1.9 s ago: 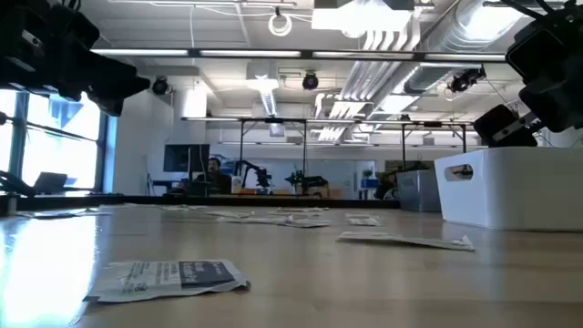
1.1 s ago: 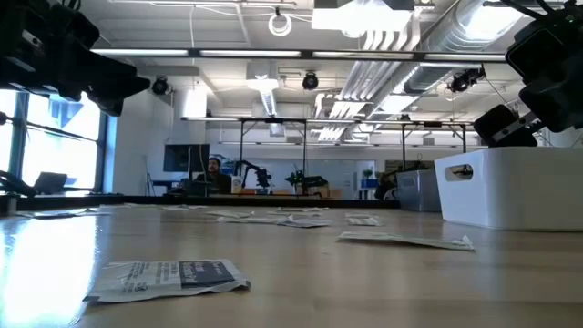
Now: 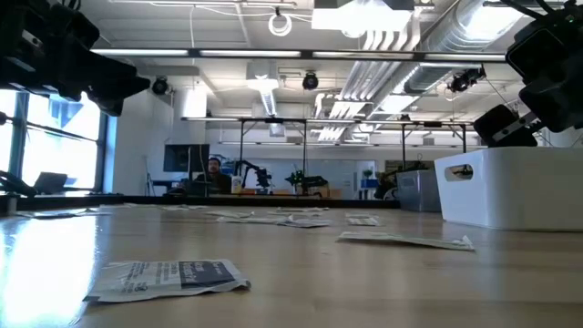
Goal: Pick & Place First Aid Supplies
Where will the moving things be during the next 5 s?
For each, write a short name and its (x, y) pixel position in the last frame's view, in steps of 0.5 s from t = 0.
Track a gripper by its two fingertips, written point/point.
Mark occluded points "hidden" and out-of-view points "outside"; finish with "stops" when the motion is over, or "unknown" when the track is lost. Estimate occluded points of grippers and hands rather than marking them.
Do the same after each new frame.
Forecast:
robot's right gripper: (572, 86)/(571, 87) (572, 87)/(571, 87) (572, 86)/(571, 87) (507, 92)/(507, 93) outside outside outside (326, 14)/(326, 15) (312, 87)/(312, 87) (324, 169)/(323, 169) (346, 208)/(342, 207)

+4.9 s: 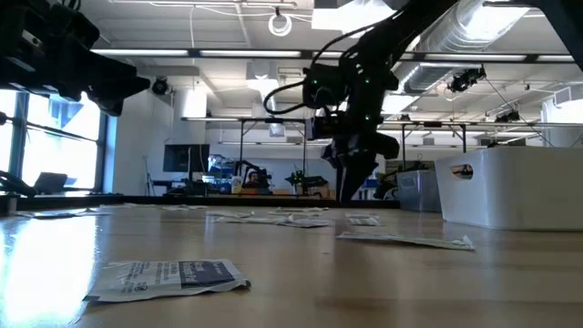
small white packet: (362, 216) (362, 216) (362, 216) (363, 216) (364, 214) (367, 191) (383, 162) (432, 143) hidden hidden hidden
robot's right gripper: (342, 203)/(338, 202) (345, 211)/(341, 210) (346, 213)/(342, 212) (353, 214)/(350, 213) (353, 214)/(352, 213) (353, 211)/(353, 211) (385, 151)/(385, 151) (439, 158)/(439, 158) (432, 176)/(432, 175) (426, 170)/(432, 167) (353, 136)/(360, 136)

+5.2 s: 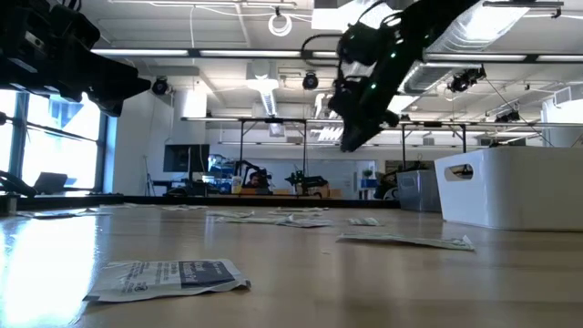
small white packet: (306, 209) (306, 209) (306, 209) (309, 209) (331, 210) (352, 210) (356, 210) (352, 210) (351, 210) stops
robot's right gripper: (340, 153)/(346, 153) (298, 189)/(304, 190) (305, 206)/(310, 205) (305, 202)/(312, 201) (323, 207)/(329, 205) (350, 209)/(354, 207) (347, 207)/(351, 205) (342, 205)/(346, 203) (338, 207)/(342, 205) (339, 213)/(344, 211) (340, 215)/(343, 213)

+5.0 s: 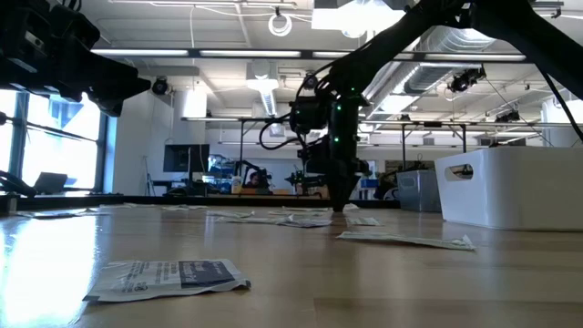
small white packet: (347, 208) (344, 210) (344, 210) (344, 209) (343, 208) (345, 209) (346, 210) (350, 210) (355, 210) stops
robot's right gripper: (340, 215)/(343, 214) (341, 200)/(341, 200) (343, 184)/(344, 184) (357, 206)/(356, 204) (351, 211)/(351, 209) (355, 208)/(356, 206) (350, 207)/(351, 206) (360, 211)/(363, 211) (361, 198)/(359, 197) (375, 213)/(371, 210) (372, 215)/(367, 212)

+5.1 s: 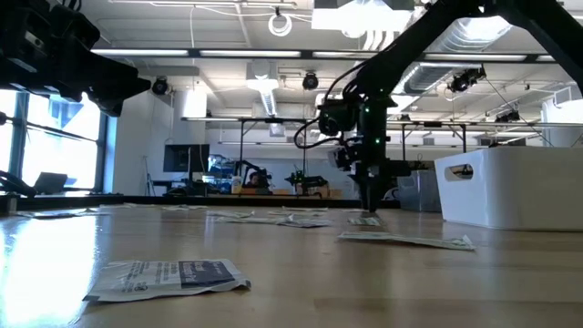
small white packet: (359, 210) (355, 210) (358, 210) (365, 191) hidden hidden hidden hidden hidden hidden hidden
robot's right gripper: (373, 217)/(367, 215) (370, 219)/(368, 218) (368, 216)/(368, 215) (368, 199)/(368, 199) (411, 137)/(411, 137) (445, 175)/(445, 175) (445, 189)/(445, 188) (434, 183)/(439, 181) (382, 135)/(386, 136) (319, 158)/(321, 163) (327, 206)/(330, 206)

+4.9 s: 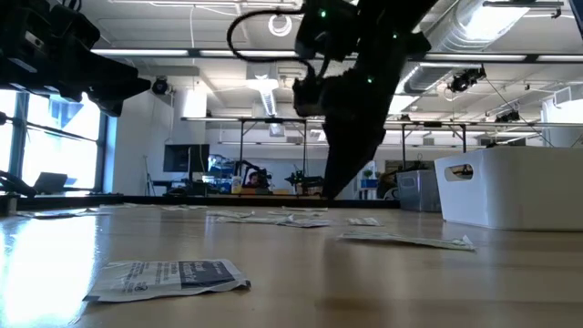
white and navy wipe packet: (304, 224) (304, 224) (305, 217) (315, 200) (325, 182) (370, 151) (415, 150) (440, 159) hidden hidden hidden
robot's right gripper: (325, 198)/(327, 199) (319, 211)/(321, 211) (323, 230)/(323, 228) (333, 239)/(333, 236) (331, 223)/(331, 223) (378, 146)/(378, 146) (427, 152)/(427, 152) (452, 163)/(452, 163) (448, 164)/(450, 164) (437, 159)/(445, 157) (361, 130)/(366, 131)

